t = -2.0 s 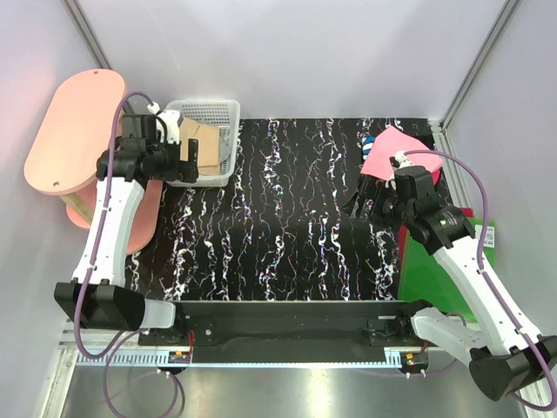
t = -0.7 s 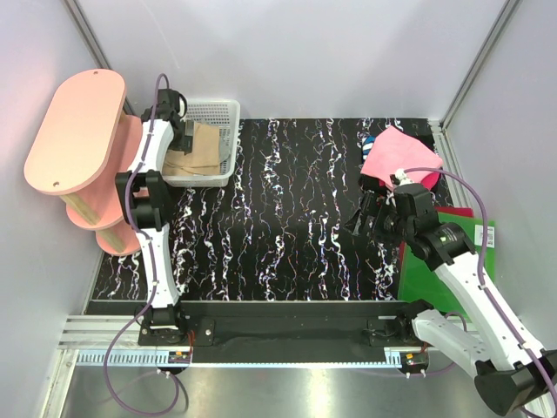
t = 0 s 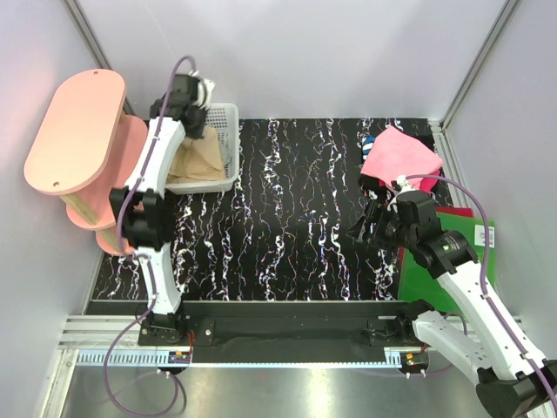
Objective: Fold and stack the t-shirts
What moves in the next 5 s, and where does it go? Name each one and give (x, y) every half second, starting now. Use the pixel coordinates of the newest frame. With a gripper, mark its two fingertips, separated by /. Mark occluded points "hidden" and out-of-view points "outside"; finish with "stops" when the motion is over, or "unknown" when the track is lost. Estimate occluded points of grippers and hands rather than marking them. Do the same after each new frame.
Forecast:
tan t-shirt: (195, 155) (273, 196) (271, 264) (268, 263) (267, 261) (266, 260) (266, 258) (280, 255) (283, 257) (278, 253) (273, 248)
robot's left gripper: (196, 135)/(196, 135) (229, 138)/(229, 138) (260, 224)/(260, 224) (228, 220)/(231, 222) (192, 200)/(205, 206) (210, 209)/(226, 222) (244, 233)/(253, 248) (245, 252)/(254, 268) (251, 264)/(251, 264) (219, 274)/(219, 274) (173, 192)/(182, 202)
robot's right gripper: (348, 232)/(366, 237) (350, 232)/(367, 236) (352, 233)/(367, 237) (347, 239)/(364, 244) (318, 279)/(337, 282) (307, 295)/(315, 296) (318, 264)/(318, 264) (336, 253)/(336, 253) (341, 248)/(341, 248) (344, 222)/(344, 222) (344, 218)/(344, 218)

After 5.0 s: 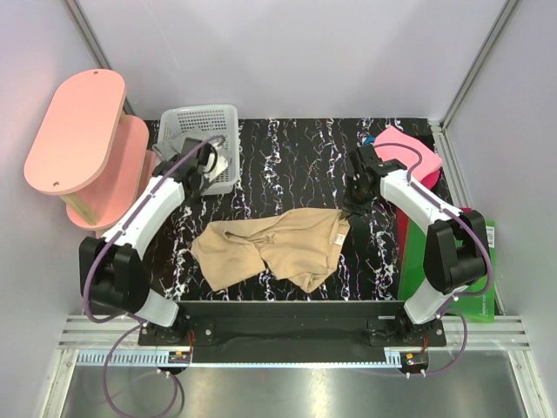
tan t-shirt: (273, 248) (273, 248) (273, 249) (273, 248) (274, 240) (265, 256) (282, 265) (270, 241) stops
robot's left gripper: (174, 187)/(183, 197) (239, 259)/(240, 268) (245, 262)/(251, 280) (251, 267)/(251, 267) (201, 223)/(201, 223) (163, 250)/(163, 250) (177, 254)/(177, 254) (164, 206)/(175, 217) (166, 210)/(186, 229) (175, 200)/(196, 216) (169, 188)/(192, 202)
robot's right gripper: (344, 218)/(344, 218) (343, 220)/(343, 220) (342, 225)/(342, 225) (342, 225)/(342, 225) (348, 210)/(348, 210) (367, 219)/(367, 219) (360, 212)/(360, 212) (369, 198)/(369, 198) (366, 199)/(366, 199) (357, 190)/(380, 201) (330, 193)/(352, 200)

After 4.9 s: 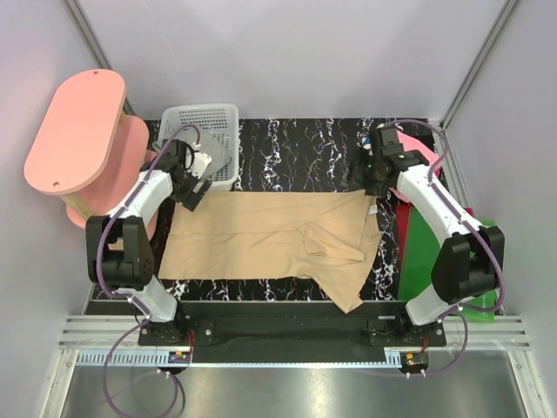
robot's left gripper: (170, 192)/(192, 206) (164, 181)/(187, 193) (165, 198)/(187, 216) (172, 227)/(190, 246) (175, 225)/(186, 236) (177, 229)/(183, 236) (179, 231)/(179, 231) (176, 228)/(180, 233) (174, 230)/(179, 235) (167, 226)/(177, 237) (170, 228)/(178, 236)
robot's right gripper: (342, 184)/(364, 192) (326, 215)/(347, 221) (328, 228)/(349, 235) (342, 246)/(364, 254) (350, 251)/(372, 260) (350, 254)/(372, 262) (351, 256)/(372, 264) (350, 260)/(369, 268) (348, 254)/(359, 259) (353, 252)/(354, 253) (358, 252)/(358, 252)

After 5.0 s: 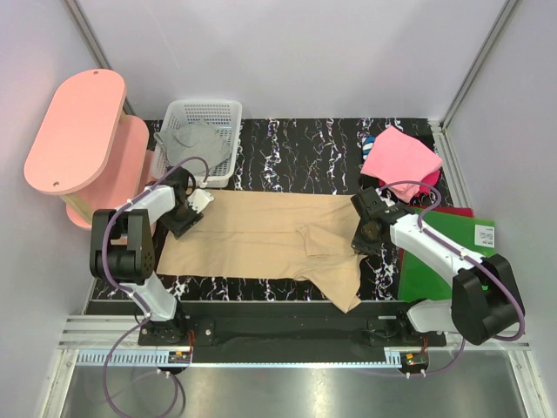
tan t-shirt: (267, 239) (267, 239) (268, 240) (269, 241) (270, 243) (271, 244) (268, 245) (268, 246) (274, 249) (286, 255) (292, 274)
robot's left gripper: (169, 228)/(178, 237) (173, 225)/(177, 229) (172, 227)/(178, 233) (175, 230)/(176, 230) (171, 216)/(171, 216) (170, 215)/(170, 215) (170, 216)/(170, 216) (171, 219)/(171, 219) (168, 211)/(168, 211) (128, 198)/(128, 198) (114, 228)/(114, 228)
robot's right gripper: (358, 252)/(358, 252) (358, 252)/(358, 252) (358, 252)/(358, 252) (359, 251)/(359, 251) (360, 244)/(360, 244) (360, 245)/(361, 245) (355, 260)/(362, 262) (357, 256)/(358, 257) (361, 231)/(361, 231) (427, 217)/(427, 217) (468, 248)/(468, 248)

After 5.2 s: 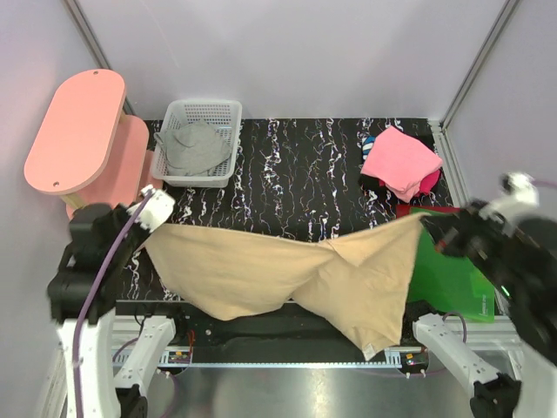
tan t-shirt: (289, 279) (274, 256) (270, 234) (284, 212) (302, 205) (288, 272) (271, 260) (268, 257) (264, 256) (262, 255) (267, 255)
robot's left gripper: (130, 220)/(130, 220) (160, 207)/(160, 207) (161, 176)/(161, 176) (162, 203)/(162, 203) (77, 163)/(77, 163) (84, 199)/(84, 199) (163, 207)/(163, 207) (162, 198)/(162, 198) (157, 190)/(157, 190) (156, 186)/(156, 186) (167, 187)/(167, 187)
robot's right gripper: (424, 214)/(424, 214) (384, 191)/(384, 191) (382, 169)/(382, 169) (375, 184)/(375, 184) (472, 189)/(472, 189) (474, 200)/(474, 200) (388, 177)/(388, 177) (378, 171)/(378, 171) (372, 181)/(372, 181) (373, 183)/(373, 183) (387, 184)/(387, 184)

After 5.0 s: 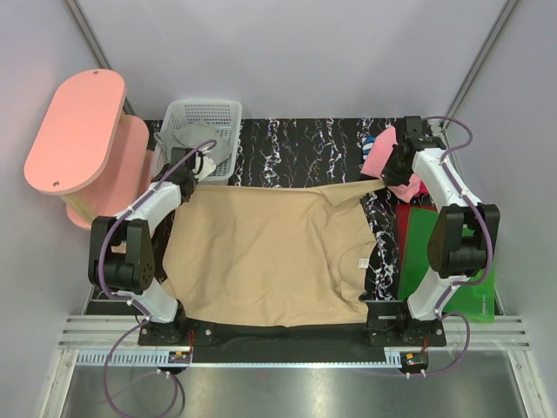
tan t-shirt: (267, 255) (267, 258) (265, 260) (265, 266) (264, 267) (264, 267) (264, 267) (262, 264) stops
robot's left gripper: (166, 187)/(166, 187) (166, 193)/(166, 193) (163, 193)/(163, 193) (162, 215)/(162, 215) (163, 230)/(163, 230) (153, 211)/(165, 223) (182, 216)/(189, 225) (177, 214)/(184, 221) (180, 217)/(187, 223) (172, 217)/(179, 223) (174, 214)/(181, 221)
robot's right gripper: (387, 184)/(387, 184) (385, 181)/(385, 181) (378, 199)/(378, 199) (378, 220)/(378, 220) (377, 229)/(377, 229) (366, 214)/(383, 224) (333, 216)/(346, 222) (345, 216)/(357, 223) (350, 214)/(360, 220) (370, 204)/(379, 210) (371, 200)/(379, 205)

